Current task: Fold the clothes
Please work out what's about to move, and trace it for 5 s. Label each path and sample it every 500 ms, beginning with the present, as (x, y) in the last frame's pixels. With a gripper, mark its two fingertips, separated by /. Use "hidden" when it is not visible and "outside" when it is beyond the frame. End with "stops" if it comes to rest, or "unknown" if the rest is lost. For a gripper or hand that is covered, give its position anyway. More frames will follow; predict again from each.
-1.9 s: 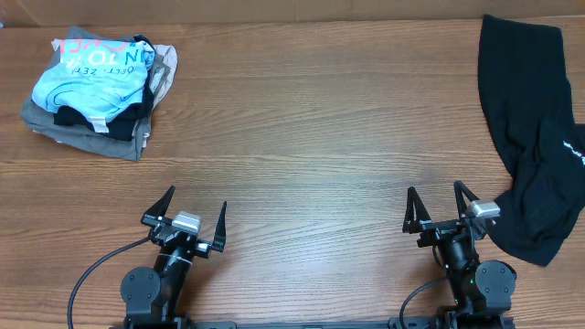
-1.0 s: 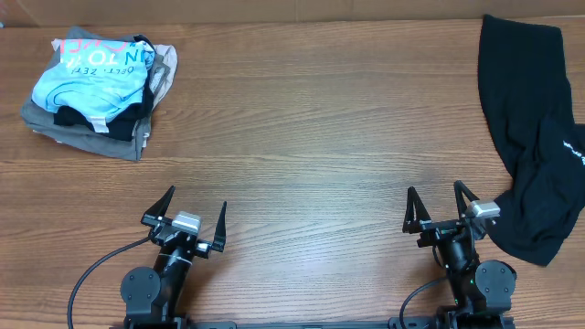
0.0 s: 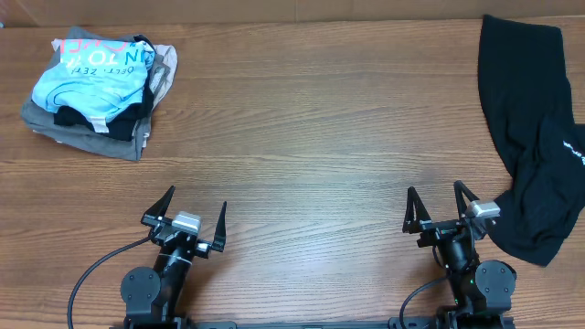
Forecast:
black garment with white logo: (535, 140) (535, 140) (535, 140) (535, 140) (535, 140) (535, 140) (535, 140) (469, 138) (404, 143) (380, 151) (380, 151)
robot's left gripper: (175, 188)/(224, 203) (175, 188)/(223, 202) (169, 184)/(221, 199) (152, 146)/(209, 160) (180, 124)/(223, 126) (196, 129)/(234, 129) (207, 123)/(245, 126) (208, 117)/(240, 120) (183, 112)/(218, 112) (196, 108)/(230, 110) (335, 109)/(363, 136)
robot's right gripper: (411, 188)/(455, 183) (412, 187)/(456, 182) (422, 182)/(468, 173) (435, 139)/(487, 137) (409, 121)/(450, 131) (497, 145)/(524, 178) (505, 177)/(520, 200) (443, 162)/(444, 163) (294, 182)/(307, 178) (334, 122)/(366, 124) (452, 89)/(484, 112)

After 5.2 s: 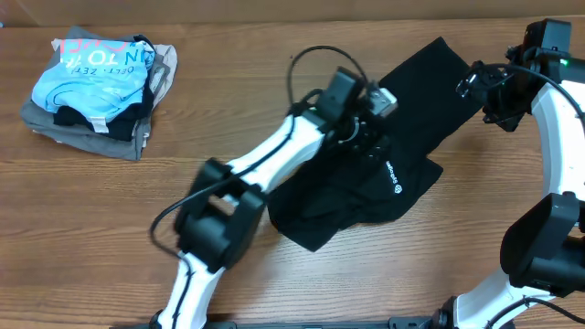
black garment with white logo: (380, 151) (380, 151) (374, 154) (357, 160) (354, 163) (354, 164) (354, 164) (364, 160) (389, 148) (405, 151) (409, 152)
robot's left gripper: (363, 118)/(389, 145) (373, 133)/(390, 153) (372, 143)/(372, 144) (361, 99)/(366, 103) (350, 112)/(358, 119) (349, 124)/(349, 124) (347, 127)/(347, 127) (346, 127)/(346, 127) (341, 123)/(341, 123) (354, 123)/(358, 128) (384, 163)/(393, 185)
robot's right gripper: (455, 90)/(487, 114) (454, 89)/(487, 113) (455, 89)/(488, 113) (456, 82)/(489, 106) (414, 109)/(443, 128) (391, 113)/(419, 128) (391, 118)/(412, 129) (391, 123)/(391, 123) (493, 67)/(493, 67) (513, 75)/(513, 75) (513, 77)/(513, 77)

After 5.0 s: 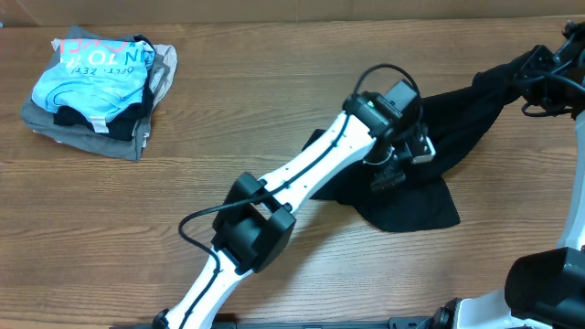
black garment with white logo: (409, 152) (409, 152) (406, 147) (364, 113) (347, 99) (235, 137) (306, 100) (325, 101) (331, 111) (327, 113) (323, 111)
robot's left gripper: (384, 163)/(393, 185) (385, 138)/(395, 161) (361, 109)/(361, 109) (288, 31)/(288, 31) (222, 12)/(222, 12) (254, 27)/(255, 27) outside outside outside outside outside
robot's right gripper: (513, 77)/(513, 77) (512, 78)/(512, 78) (511, 81)/(511, 81) (506, 80)/(506, 80) (526, 98)/(544, 111) (471, 120)/(485, 126) (425, 131)/(441, 136) (398, 143)/(416, 147) (350, 146)/(362, 146) (337, 143)/(337, 143) (330, 165)/(345, 164)

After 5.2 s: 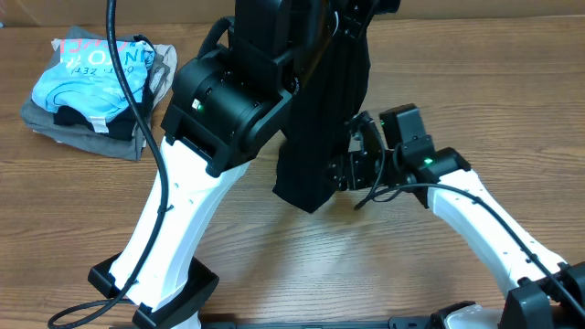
black garment with white logo: (322, 110) (321, 111) (323, 117) (329, 136) (324, 154) (328, 159) (326, 161) (323, 161) (323, 161) (323, 164) (322, 167)
robot's left gripper: outside outside outside (214, 21)/(215, 21) (207, 68)/(207, 68) (222, 89)/(223, 89) (212, 104)/(213, 104) (208, 113)/(209, 113) (209, 123)/(209, 123) (200, 127)/(201, 127) (207, 133)/(207, 133)
robot's right gripper: (319, 175)/(339, 170) (314, 160)/(340, 155) (337, 154)/(337, 154) (430, 144)/(430, 144) (457, 155)/(457, 155) (456, 156)/(456, 156) (441, 140)/(441, 140) (434, 141)/(434, 141) (431, 140)/(431, 140) (427, 137)/(428, 137) (418, 150)/(418, 150)

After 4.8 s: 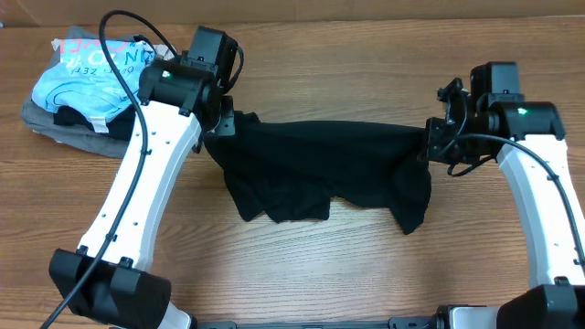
black garment with white logo: (322, 166) (322, 169) (322, 162) (320, 164) (320, 164) (320, 164) (320, 162) (320, 160) (322, 155) (331, 144) (314, 108)
robot's left gripper: (203, 127)/(203, 127) (197, 140)/(197, 140) (195, 130)/(195, 130) (202, 126)/(202, 126) (202, 125)/(203, 125) (202, 124)/(203, 124) (202, 124)/(203, 124) (202, 125)/(203, 125) (202, 125)/(203, 125) (200, 107)/(200, 107) (183, 53)/(183, 53)
robot's right gripper: (419, 149)/(420, 149) (415, 148)/(415, 148) (413, 124)/(415, 125) (411, 107)/(414, 108) (387, 140)/(404, 145) (366, 157)/(385, 162) (368, 146)/(386, 154) (377, 132)/(388, 137) (385, 127)/(387, 127) (455, 90)/(455, 90) (502, 77)/(502, 77)

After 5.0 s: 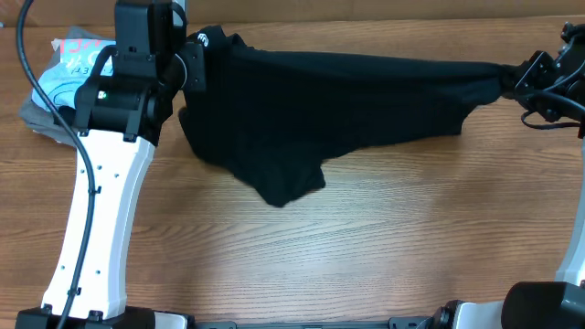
black garment with white logo: (314, 108) (319, 119) (325, 137) (329, 153) (329, 156) (329, 153) (329, 154) (329, 154) (329, 154) (330, 147) (331, 133)
robot's left gripper: (183, 53)/(183, 53) (190, 68)/(190, 68) (200, 80)/(200, 80) (216, 145)/(217, 145) (222, 152)/(223, 152) (222, 143)/(222, 143) (222, 139)/(222, 139) (222, 139)/(222, 139) (223, 139)/(223, 139) (223, 139)/(223, 139) (209, 83)/(210, 83)
robot's right gripper: (502, 77)/(502, 77) (496, 85)/(496, 86) (494, 94)/(494, 94) (454, 171)/(454, 171) (450, 174)/(450, 174) (450, 148)/(452, 150) (430, 154)/(445, 165) (424, 181)/(438, 192) (429, 177)/(438, 184) (430, 184)/(430, 184) (477, 107)/(477, 108)

